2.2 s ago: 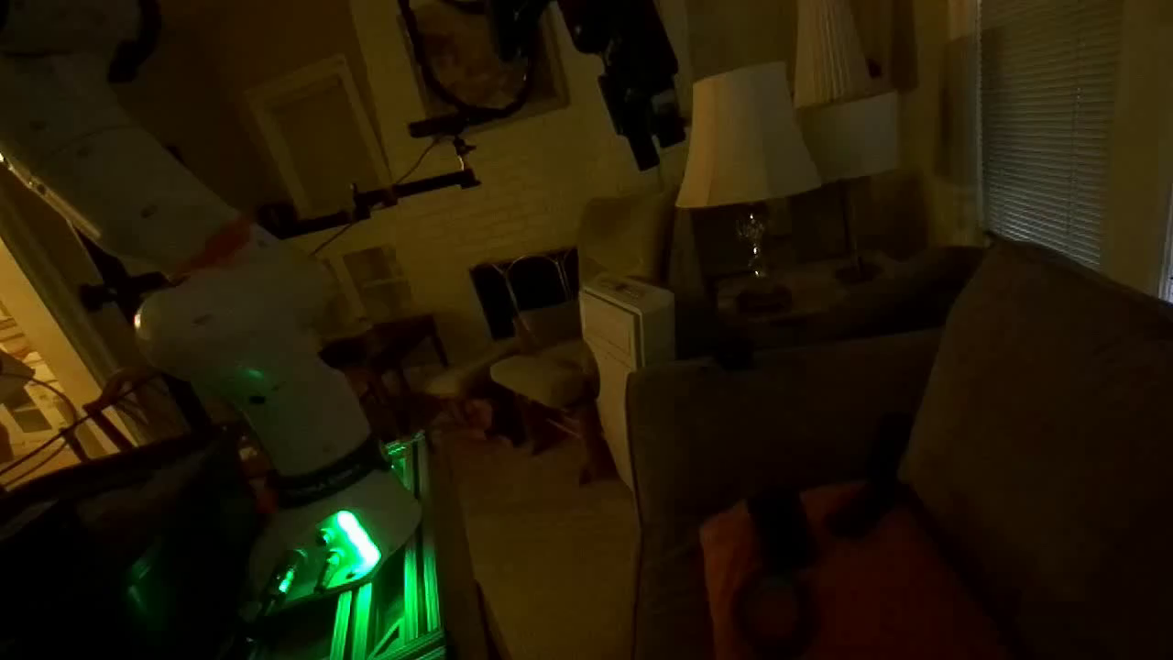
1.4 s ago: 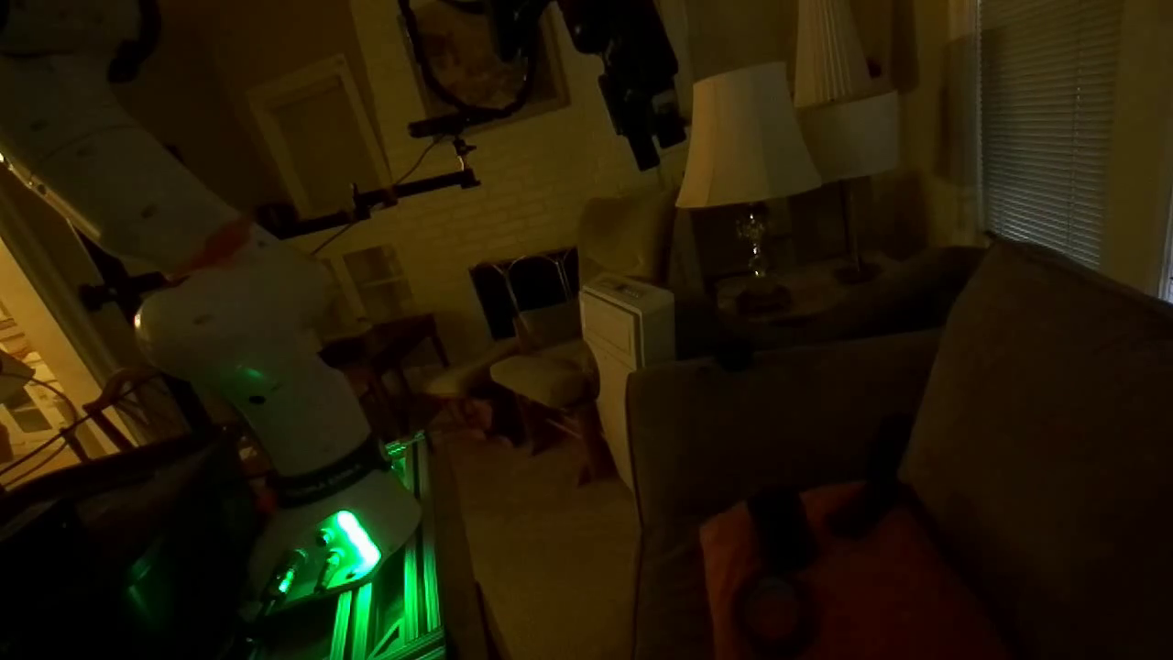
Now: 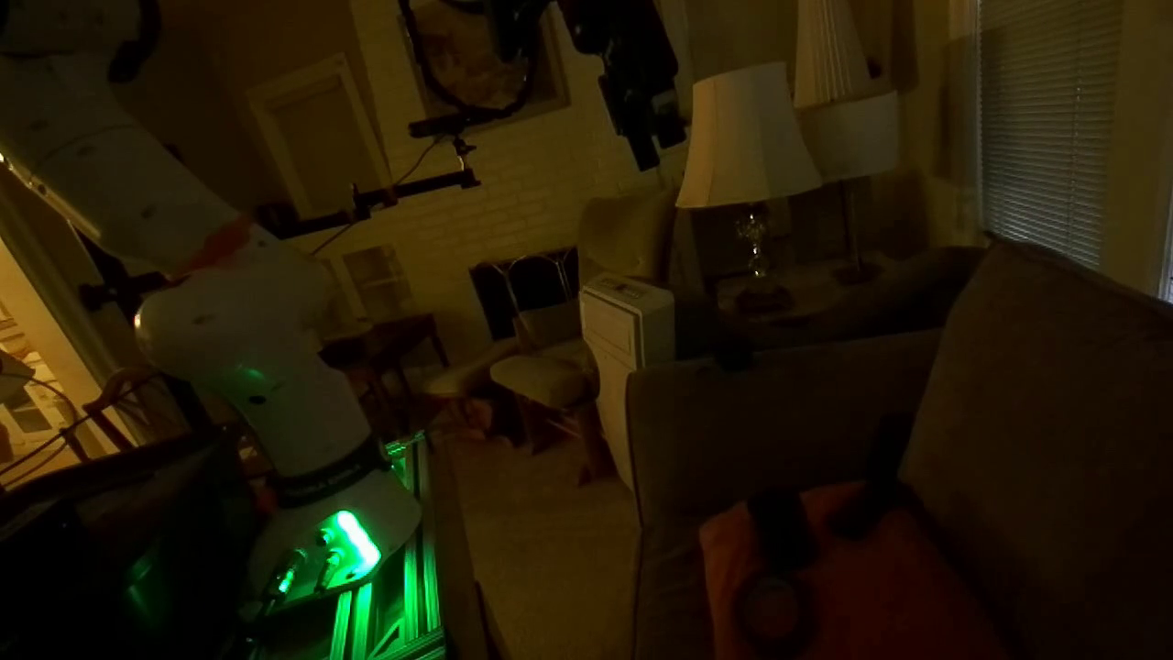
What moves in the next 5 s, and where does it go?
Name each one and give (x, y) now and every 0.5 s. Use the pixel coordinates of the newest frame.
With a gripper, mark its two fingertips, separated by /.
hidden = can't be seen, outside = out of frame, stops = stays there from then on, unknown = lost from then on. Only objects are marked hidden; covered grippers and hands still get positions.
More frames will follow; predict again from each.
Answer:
gripper: (675, 143)/(652, 168) (679, 137)/(654, 162) (716, 86)/(669, 118) (737, 81)/(672, 103) (745, 112)/(680, 118) (764, 150)/(703, 147) (766, 151)/(705, 147) (756, 228)/(699, 208) (741, 250)/(698, 217) (752, 258)/(721, 217) (766, 294)/(744, 249)

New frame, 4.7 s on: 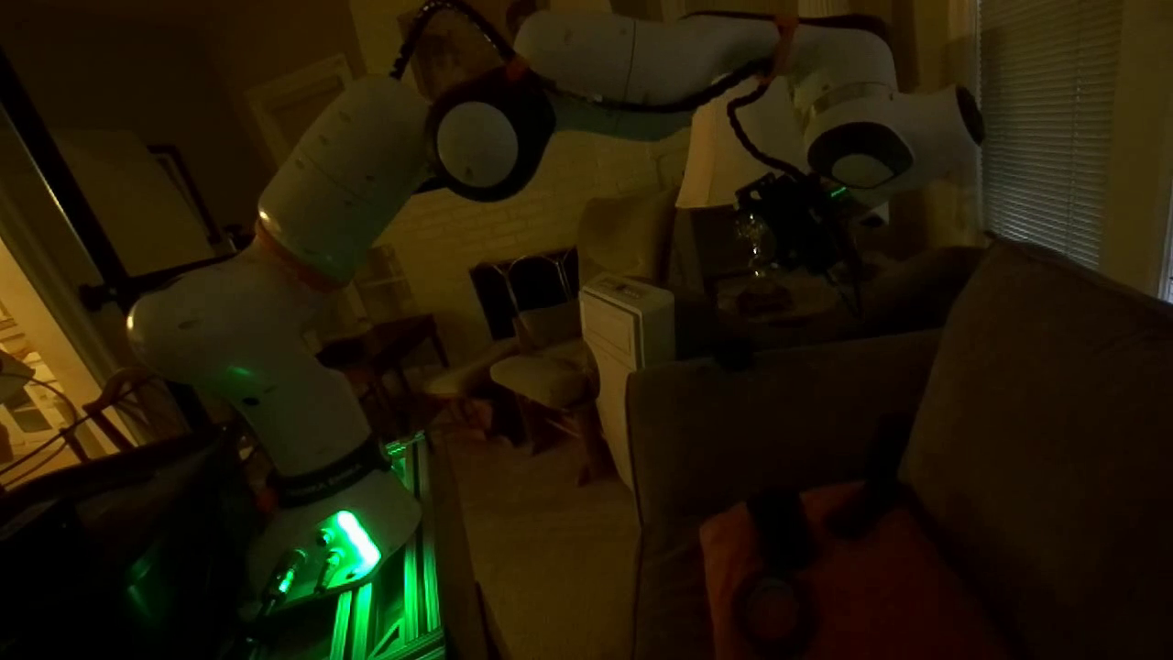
gripper: (759, 267)/(731, 224) (765, 307)/(746, 261) (755, 320)/(741, 274) (750, 327)/(737, 280) (725, 354)/(715, 308) (715, 357)/(706, 313) (727, 355)/(719, 312) (726, 362)/(720, 319) (737, 376)/(731, 333) (749, 379)/(740, 337) (722, 383)/(712, 344)

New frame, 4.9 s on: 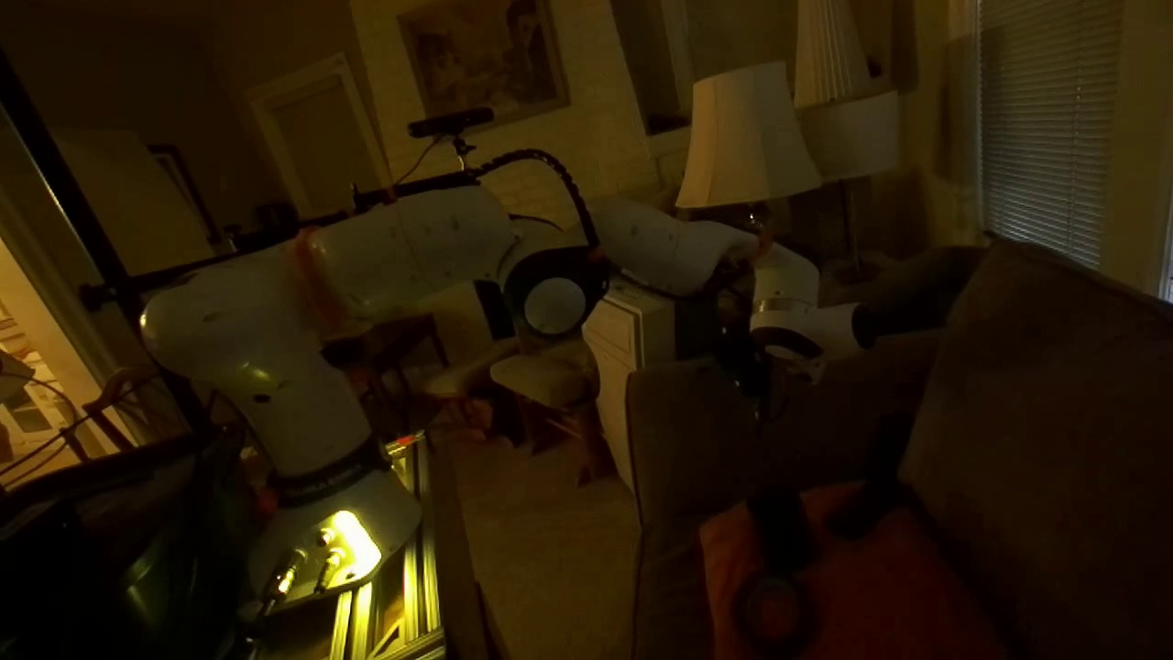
gripper: (730, 380)/(719, 341) (712, 391)/(701, 353) (708, 391)/(695, 354) (708, 384)/(693, 348) (710, 379)/(694, 345) (709, 375)/(694, 345) stops

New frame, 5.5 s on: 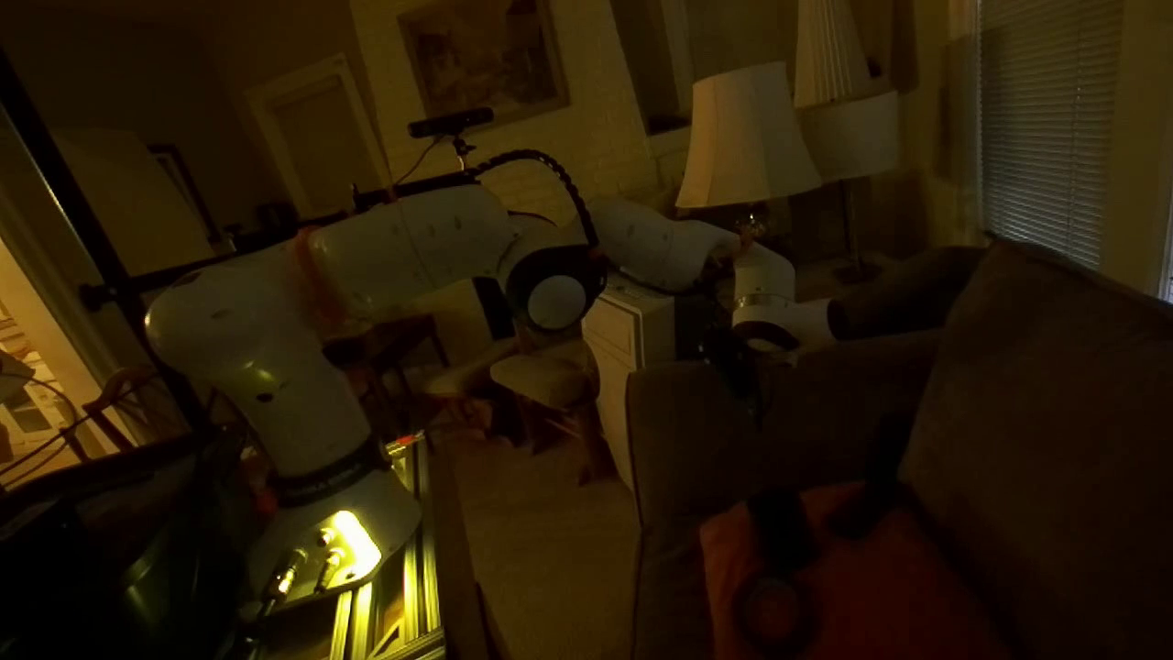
gripper: (698, 360)/(696, 356) (696, 360)/(696, 358) (691, 365)/(690, 363) (692, 383)/(690, 381) (681, 396)/(680, 394) (656, 378)/(655, 376) (650, 348)/(649, 346) (662, 343)/(661, 341) (663, 349)/(662, 347) (671, 368)/(671, 366) (685, 392)/(684, 390)

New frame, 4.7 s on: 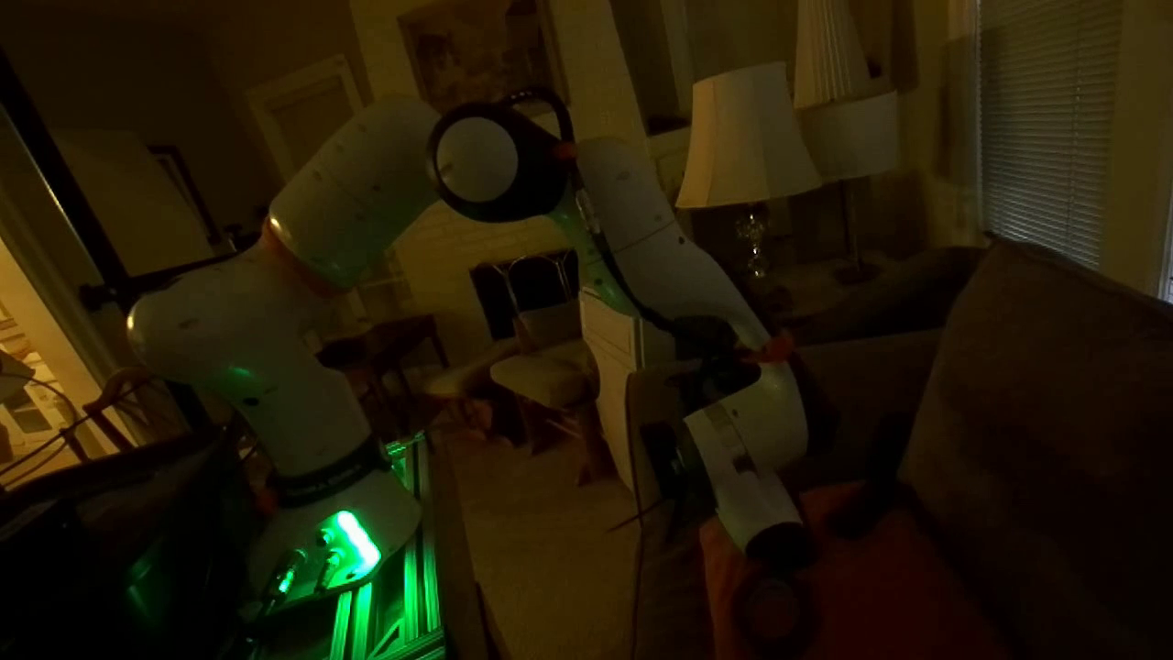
gripper: (677, 380)/(677, 378) (689, 400)/(688, 397) (692, 416)/(691, 413) (686, 422)/(686, 420) (689, 429)/(689, 426) (686, 451)/(686, 448) (682, 444)/(682, 441) (682, 443)/(682, 440) (682, 443)/(682, 440) (682, 444)/(681, 441) (680, 452)/(679, 450)

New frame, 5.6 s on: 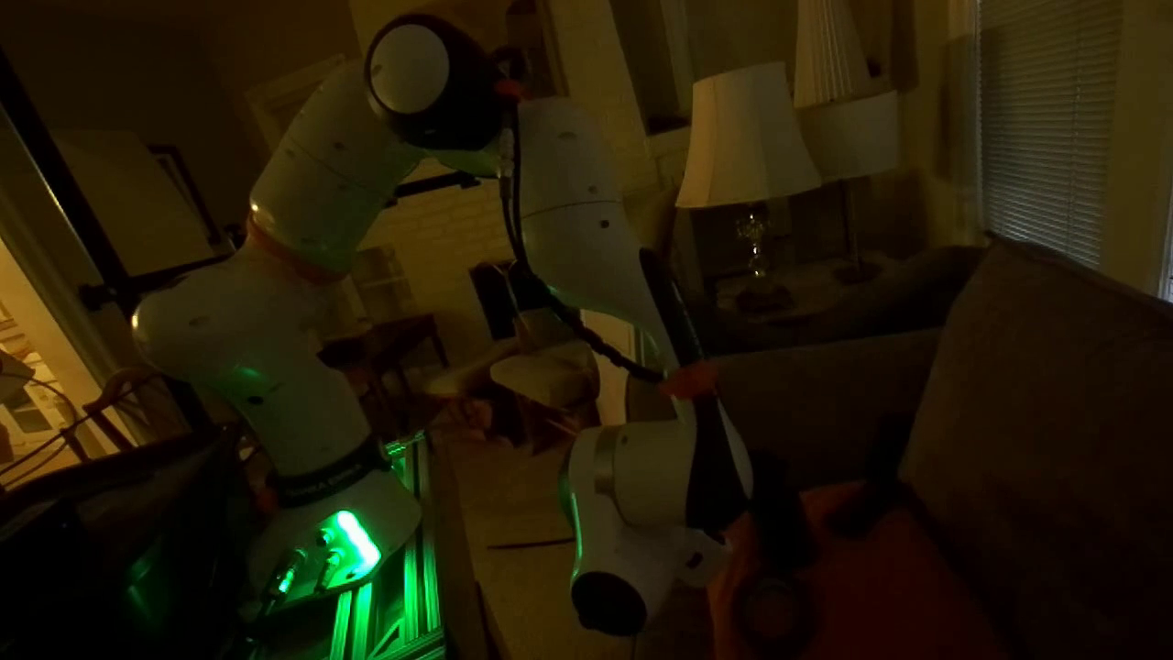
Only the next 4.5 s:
small black object: (764, 475) (773, 469) (778, 461) (780, 451) (782, 447) (781, 447) (781, 449) (786, 456) (793, 484) (795, 499)
gripper: (686, 460)/(685, 456) (698, 460)/(697, 456) (704, 456)/(703, 453) (706, 446)/(705, 443) (708, 444)/(707, 441) (708, 444)/(707, 441) (708, 444)/(707, 441) (711, 450)/(711, 446) (716, 471)/(715, 467) (715, 484)/(715, 481)

